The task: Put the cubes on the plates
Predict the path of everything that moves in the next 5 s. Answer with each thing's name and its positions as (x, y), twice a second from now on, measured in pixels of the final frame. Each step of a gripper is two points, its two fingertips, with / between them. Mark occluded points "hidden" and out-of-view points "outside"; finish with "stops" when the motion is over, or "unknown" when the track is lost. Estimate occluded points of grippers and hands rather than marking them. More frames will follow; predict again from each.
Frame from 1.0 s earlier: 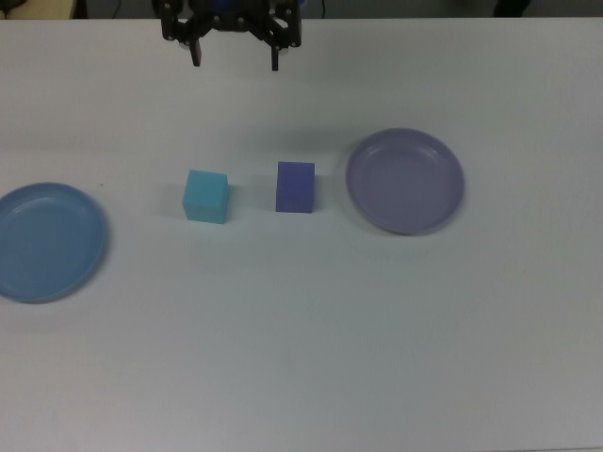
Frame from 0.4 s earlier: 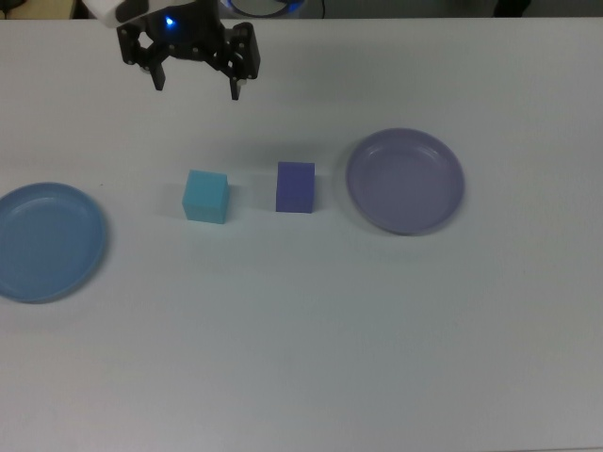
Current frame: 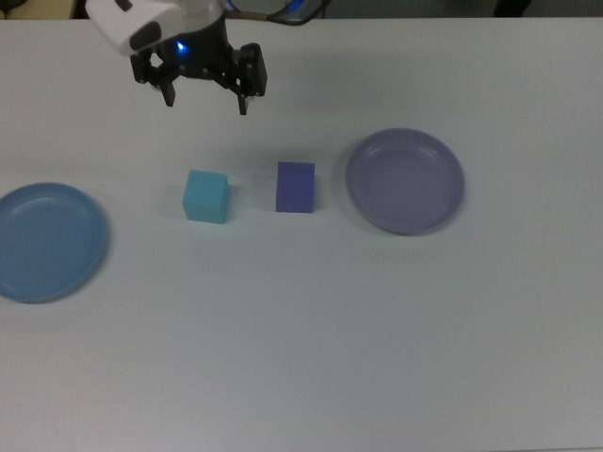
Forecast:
light blue cube: (206, 197) (206, 197) (206, 197) (189, 195) (148, 192) (74, 234) (13, 245) (21, 238) (55, 229) stops
gripper: (175, 103)/(242, 110) (179, 138)/(239, 149) (171, 180)/(224, 194) (178, 185)/(221, 196) (137, 178)/(172, 191) (59, 216)/(93, 230) outside/(32, 243) (6, 225)/(44, 242) (32, 206)/(72, 226) (38, 179)/(93, 205) (245, 175)/(300, 182)

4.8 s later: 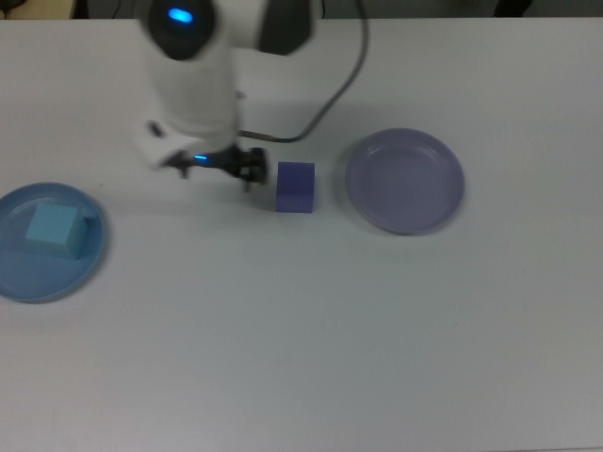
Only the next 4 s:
purple cube: (296, 187) (296, 187) (296, 187) (295, 187) (335, 139) (399, 138) (390, 156) (386, 164) (386, 164)
gripper: (189, 175)/(246, 187) (267, 174)/(322, 178) (268, 172)/(321, 176) (279, 177)/(313, 180) (319, 126)/(354, 128) (382, 123)/(414, 122) (374, 141)/(421, 143) (316, 91)/(376, 99) (174, 26)/(245, 36)

